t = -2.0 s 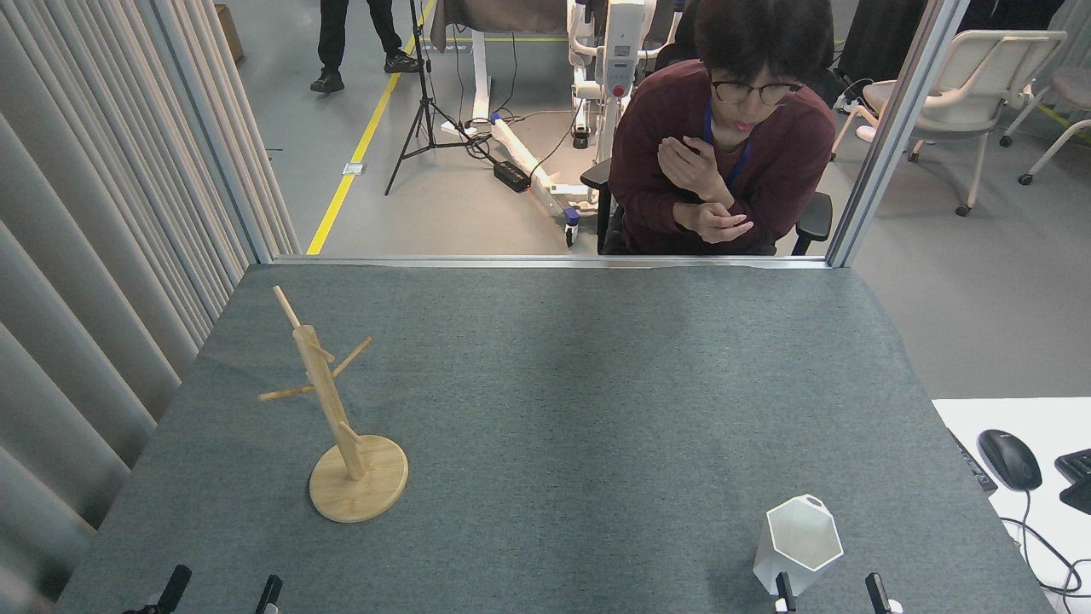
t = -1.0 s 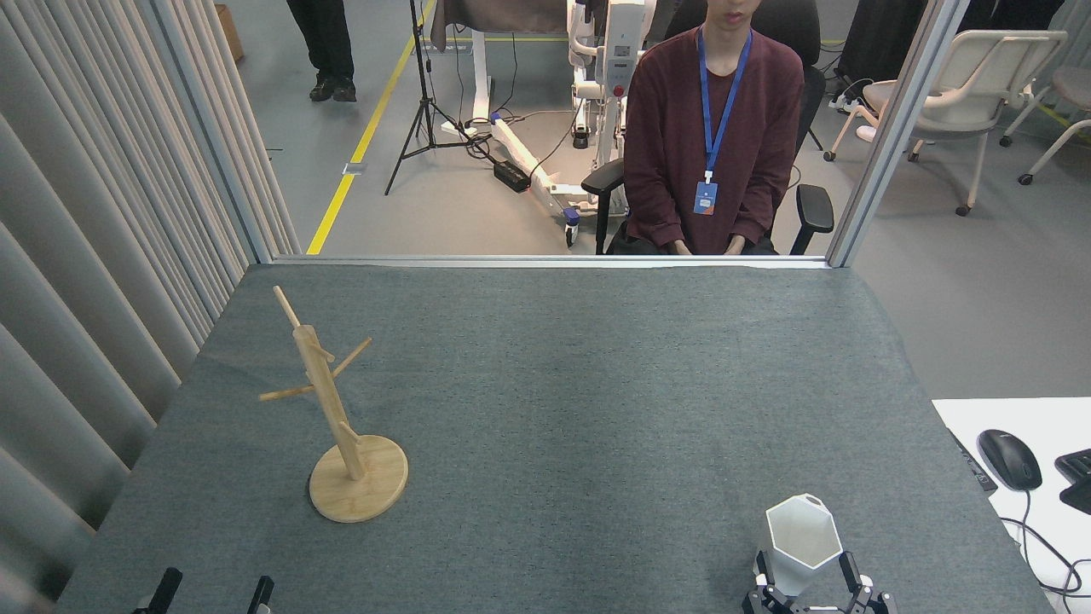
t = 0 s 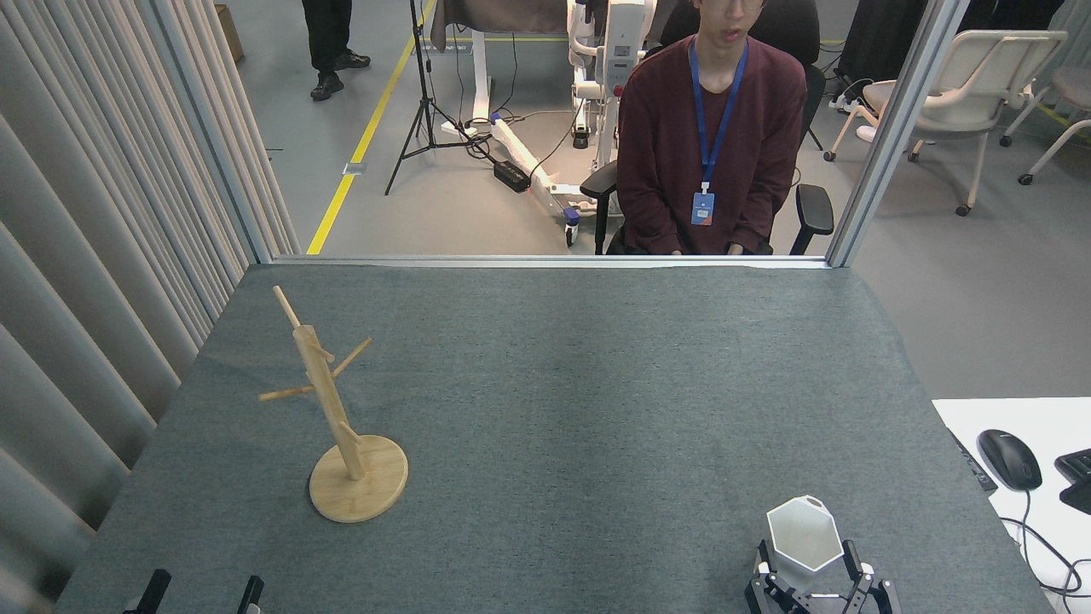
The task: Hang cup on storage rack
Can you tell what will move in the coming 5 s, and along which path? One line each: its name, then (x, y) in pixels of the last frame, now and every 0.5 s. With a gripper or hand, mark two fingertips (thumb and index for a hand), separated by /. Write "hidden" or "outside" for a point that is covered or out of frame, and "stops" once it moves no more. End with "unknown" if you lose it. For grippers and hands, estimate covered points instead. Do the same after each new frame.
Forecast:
white hexagonal cup: (803, 542) (803, 544) (809, 493) (647, 455) (554, 463) (540, 471) (532, 471) (523, 473) (527, 487) (525, 500) (513, 510)
hand on the left: (677, 251)/(680, 256) outside outside (656, 249)/(646, 254) outside outside outside outside outside outside outside
hand on the right: (731, 249)/(728, 256) outside outside outside (747, 247)/(736, 256) (749, 246)/(738, 256) (757, 247)/(747, 256) (761, 247)/(752, 256) (774, 251)/(771, 258) outside outside
robot's left gripper: (169, 567)/(255, 572) (167, 567)/(253, 572) (196, 539)/(280, 548) (408, 490)/(476, 528) (463, 487)/(530, 534) (492, 474)/(560, 528) (507, 475)/(577, 529) (505, 478)/(574, 531) (512, 486)/(579, 542) (513, 487)/(579, 544) (501, 476)/(566, 530)
robot's right gripper: (839, 540)/(764, 543) (831, 533)/(763, 535) (831, 490)/(782, 491) (637, 430)/(586, 447) (569, 446)/(518, 469) (554, 454)/(503, 478) (539, 453)/(486, 478) (538, 454)/(483, 480) (543, 467)/(485, 494) (542, 480)/(482, 509) (529, 490)/(471, 523)

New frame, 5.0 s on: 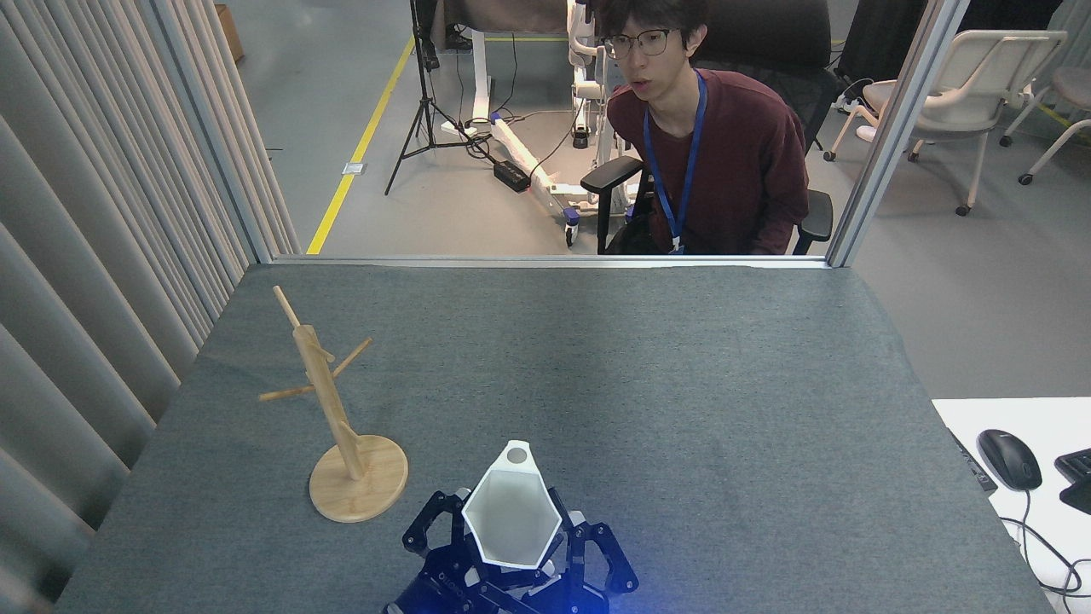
white hexagonal cup: (513, 510) (517, 508) (517, 506) (510, 502) (422, 494) (252, 479) (231, 454) (274, 433) stops
hand on the left: outside outside outside outside outside outside outside outside outside (636, 205)/(626, 216) (615, 219)/(605, 231)
hand on the right: outside outside outside outside outside (728, 249)/(731, 258) (730, 249)/(733, 258) (742, 251)/(743, 258) outside (771, 250)/(792, 254) (806, 248)/(823, 253)
robot's left gripper: (501, 476)/(566, 530) (495, 468)/(561, 522) (523, 472)/(558, 503) (514, 469)/(551, 499) (443, 468)/(483, 491) (217, 461)/(261, 466) (203, 431)/(247, 438) (265, 411)/(305, 422) (246, 413)/(324, 433) (252, 401)/(330, 424) (242, 414)/(322, 437)
robot's right gripper: (529, 490)/(471, 523) (539, 490)/(481, 521) (559, 492)/(473, 538) (554, 472)/(463, 523) (778, 475)/(695, 471) (805, 549)/(722, 547) (801, 545)/(717, 547) stops

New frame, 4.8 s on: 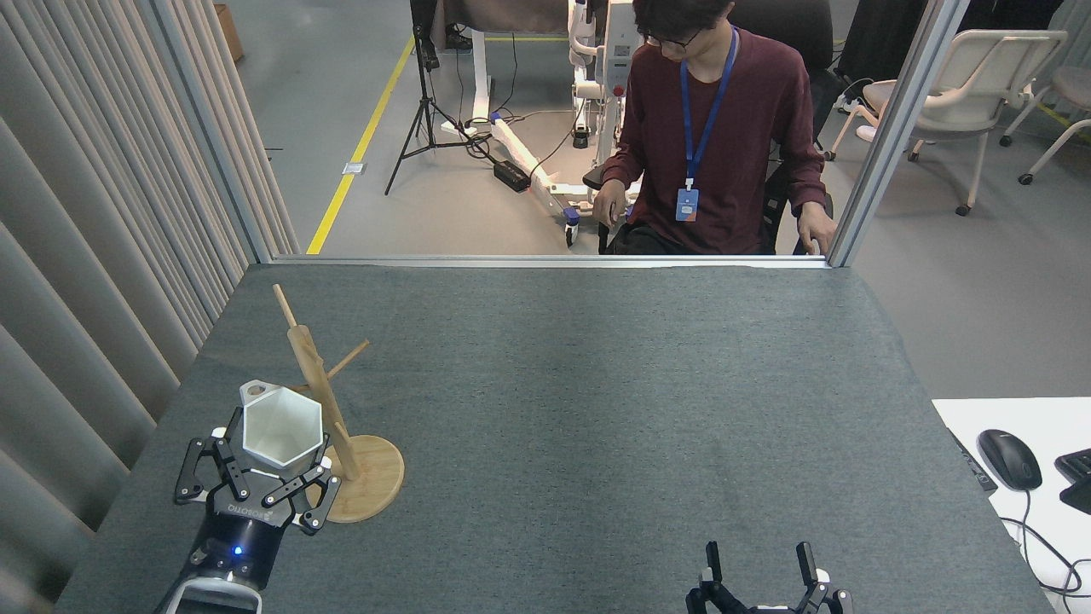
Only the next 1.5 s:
hand on the left: (620, 213)/(609, 225) (608, 227)/(599, 240) (608, 233)/(602, 246) (598, 240)/(591, 252)
robot's left gripper: (249, 404)/(328, 427) (244, 412)/(325, 436) (172, 467)/(263, 482) (249, 527)/(328, 546)

